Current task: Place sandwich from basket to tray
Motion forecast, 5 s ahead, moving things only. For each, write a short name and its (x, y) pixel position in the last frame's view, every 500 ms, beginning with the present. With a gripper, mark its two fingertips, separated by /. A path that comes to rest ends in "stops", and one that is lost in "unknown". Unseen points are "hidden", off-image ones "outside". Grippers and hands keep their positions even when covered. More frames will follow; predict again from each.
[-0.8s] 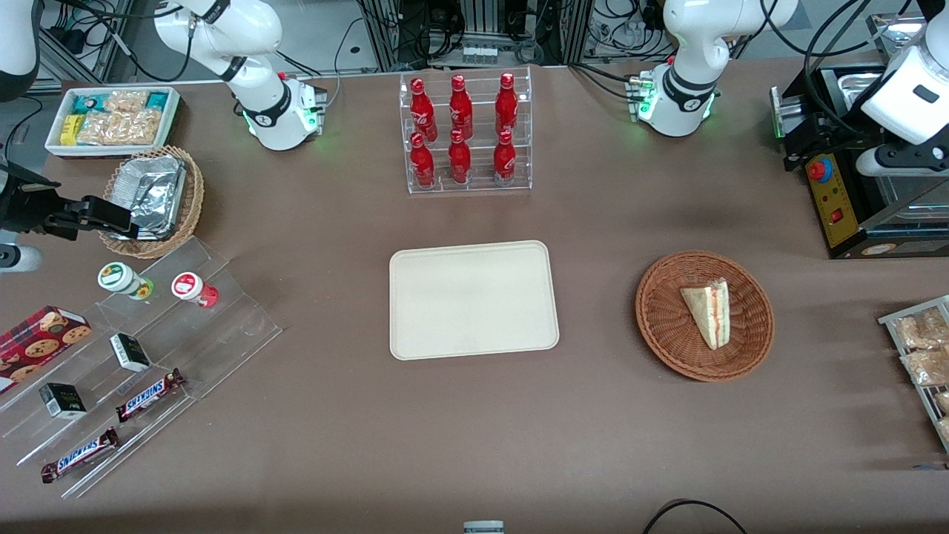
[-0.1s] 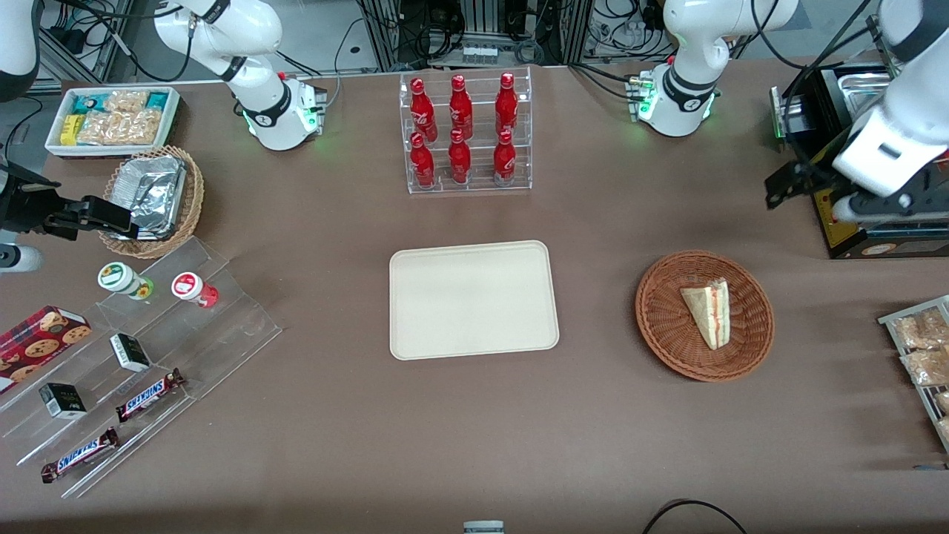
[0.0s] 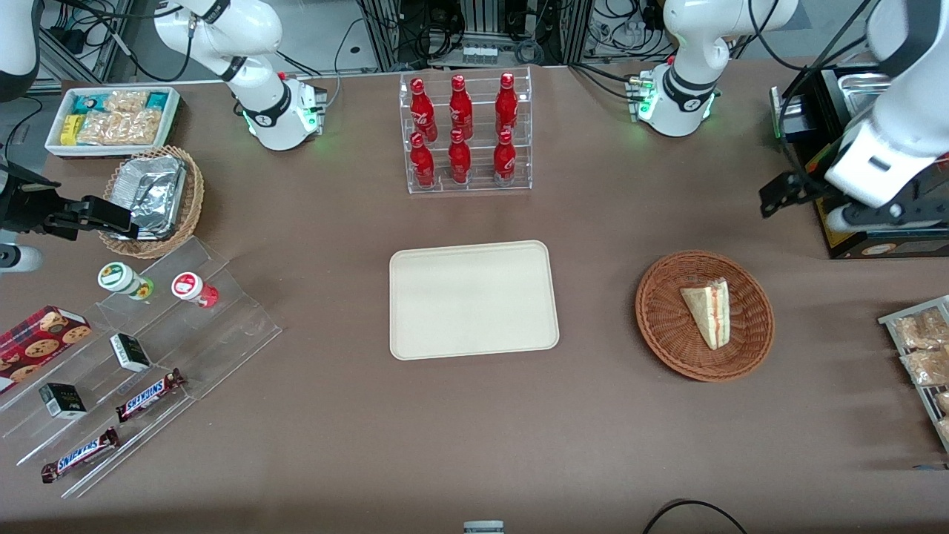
triangular sandwich: (709, 311) (709, 311) (709, 311) (709, 311) (709, 311) (709, 311) (711, 309) (687, 298) (605, 285) (504, 279) (480, 287)
gripper: (764, 215)/(820, 210) (727, 261)/(769, 247) (711, 282)/(750, 269) (704, 294)/(741, 279) (698, 300)/(734, 285) (695, 304)/(727, 291) (706, 301)/(717, 297) (700, 276)/(707, 274) (601, 259)/(609, 257) (504, 251)/(512, 251) (478, 267)/(484, 266)

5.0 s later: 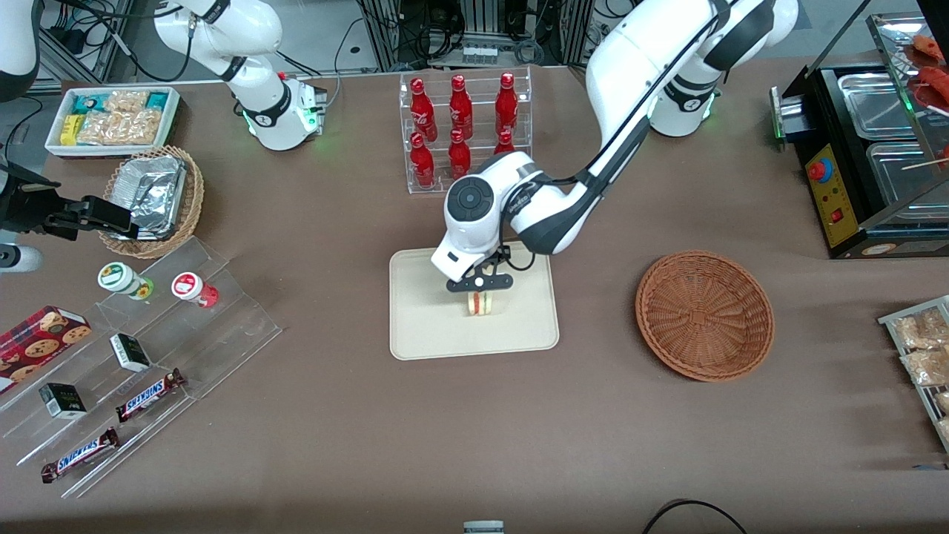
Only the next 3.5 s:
gripper: (476, 268)/(483, 268) (466, 271)/(472, 271) (457, 278)/(483, 275) (461, 281)/(503, 275) (519, 265)/(567, 251) (616, 244)/(671, 231) (688, 203)/(748, 196) (746, 176)/(808, 177)

